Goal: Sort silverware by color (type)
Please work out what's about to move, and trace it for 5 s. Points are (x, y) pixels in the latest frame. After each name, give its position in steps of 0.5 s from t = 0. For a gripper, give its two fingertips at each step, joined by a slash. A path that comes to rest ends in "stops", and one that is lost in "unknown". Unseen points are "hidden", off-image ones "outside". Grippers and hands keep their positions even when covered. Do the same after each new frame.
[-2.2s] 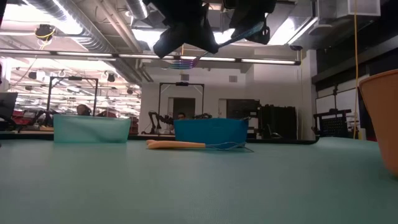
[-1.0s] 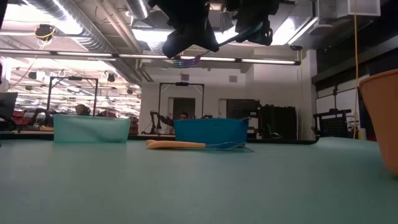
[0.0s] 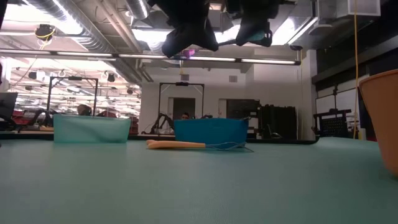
iridescent metal fork: (215, 47) (215, 46) (221, 63) (230, 81) (225, 103) (224, 115) (223, 117) (221, 118) (220, 119) (219, 121) hidden
robot's left gripper: (217, 47)/(217, 49) (222, 47)/(221, 51) (218, 46)/(217, 50) (218, 43)/(217, 47) (219, 48)/(218, 51) (218, 48)/(218, 51) (220, 49)/(221, 51) (225, 50)/(225, 52) (226, 47)/(226, 48) stops
robot's right gripper: (240, 40)/(240, 40) (239, 40)/(239, 40) (250, 59)/(250, 59) (251, 76)/(251, 76) (245, 99)/(245, 99) (239, 112)/(239, 112) (235, 116)/(235, 116) (231, 115)/(231, 115) stops

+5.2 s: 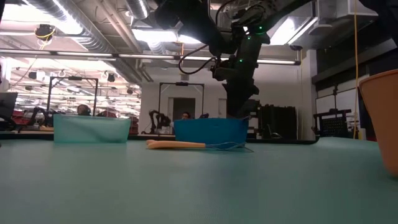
iridescent metal fork: hidden hidden hidden hidden hidden hidden hidden hidden (24, 162) (30, 164) (36, 166)
robot's left gripper: (226, 47)/(226, 48) (218, 40)/(218, 41) (87, 52)/(77, 42) outside outside outside outside outside outside outside outside
robot's right gripper: (229, 114)/(232, 115) (229, 114)/(232, 115) (229, 114)/(232, 115) (229, 114)/(232, 115) (229, 114)/(232, 115) (229, 114)/(232, 115) (229, 114)/(232, 115) (230, 114)/(232, 115) (230, 97)/(232, 98) (246, 56)/(248, 59) (263, 34)/(264, 36)

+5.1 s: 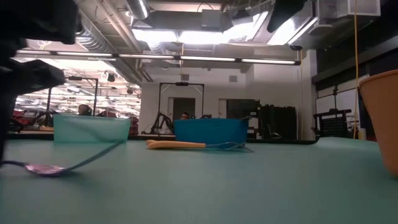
iridescent metal fork: (37, 167) (105, 139) (171, 115) (208, 97) (222, 81) (227, 65) (230, 56) (231, 54) (231, 54) (233, 54) (235, 53)
robot's left gripper: outside (112, 137)/(111, 137) (191, 108)/(192, 108) (219, 93)/(220, 93) (223, 77)/(224, 77) (226, 61)/(227, 61) (229, 52)/(230, 51) (229, 48)/(230, 47) (230, 48)/(231, 47) (230, 48)/(231, 47) (234, 47)/(235, 46)
robot's right gripper: (267, 32)/(268, 33) (285, 35)/(285, 35) (297, 59)/(296, 60) (272, 51)/(271, 54) (249, 54)/(250, 57) (243, 56)/(244, 59) (239, 62)/(241, 66) (233, 57)/(235, 61) (235, 59)/(237, 63) (235, 59)/(237, 62) (238, 63)/(240, 67)

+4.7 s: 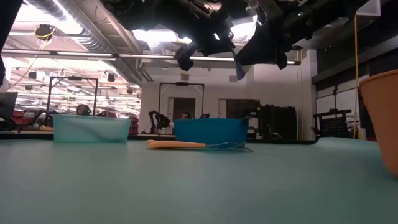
iridescent metal fork: (234, 54) (236, 52) (237, 52) (237, 51) (239, 49) (240, 49) (240, 52) (240, 52) (240, 53) (240, 55) (245, 63)
robot's left gripper: (232, 48)/(233, 47) (236, 46)/(237, 45) (237, 44)/(238, 43) (237, 44)/(238, 43) (238, 43)/(239, 41) (238, 42)/(239, 41) (238, 43)/(239, 42) (238, 43)/(239, 42) (237, 43)/(238, 42) (235, 45)/(239, 40) (231, 51)/(237, 46)
robot's right gripper: (236, 60)/(238, 64) (238, 64)/(240, 67) (239, 65)/(241, 68) (239, 64)/(241, 68) (238, 61)/(241, 69) (238, 61)/(240, 67) (239, 64)/(239, 65) (239, 65)/(239, 65) (239, 65)/(239, 65) (239, 67)/(239, 67) (242, 72)/(242, 72)

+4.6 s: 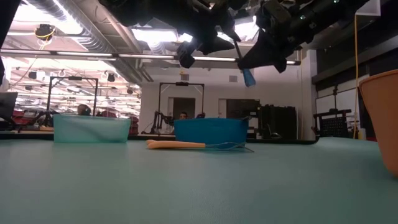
iridescent metal fork: (240, 55) (245, 64) (244, 70) (236, 88) (229, 105) (223, 104) (219, 107) (223, 127) stops
robot's left gripper: (234, 45)/(239, 40) (231, 55)/(237, 50) (239, 76)/(245, 72) (241, 78)/(248, 73) (241, 79)/(247, 75) (241, 79)/(247, 75) (241, 79)/(247, 75) (241, 79)/(247, 75) (241, 79)/(247, 75) (247, 77)/(253, 73) (248, 63)/(253, 60)
robot's right gripper: (239, 67)/(239, 67) (246, 75)/(246, 75) (252, 75)/(252, 75) (248, 94)/(248, 94) (244, 114)/(244, 114) (236, 113)/(236, 113) (231, 112)/(231, 112) (231, 112)/(232, 112) (231, 112)/(232, 112) (235, 79)/(235, 81) (264, 35)/(264, 37)

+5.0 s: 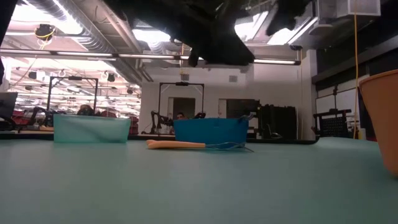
orange-handled utensil: (198, 146) (198, 146) (198, 146) (199, 146) (199, 146) (199, 146) (200, 146) (221, 138) (248, 108) (271, 50) (271, 5)
robot's left gripper: (248, 63)/(253, 60) (213, 97)/(215, 97) (194, 117)/(195, 117) (190, 136)/(191, 137) (186, 153)/(187, 154) (186, 154)/(186, 156) (188, 154)/(189, 155) (200, 151)/(201, 152) (242, 118)/(245, 117) (277, 48)/(280, 43) outside
robot's right gripper: (264, 35)/(264, 37) (291, 41)/(290, 43) (290, 54)/(290, 56) (289, 53)/(289, 55) (289, 54)/(289, 56) (289, 54)/(289, 56) (289, 54)/(289, 56) (289, 54)/(289, 56) (289, 54)/(289, 56) (288, 40)/(288, 41) (289, 33)/(288, 35)

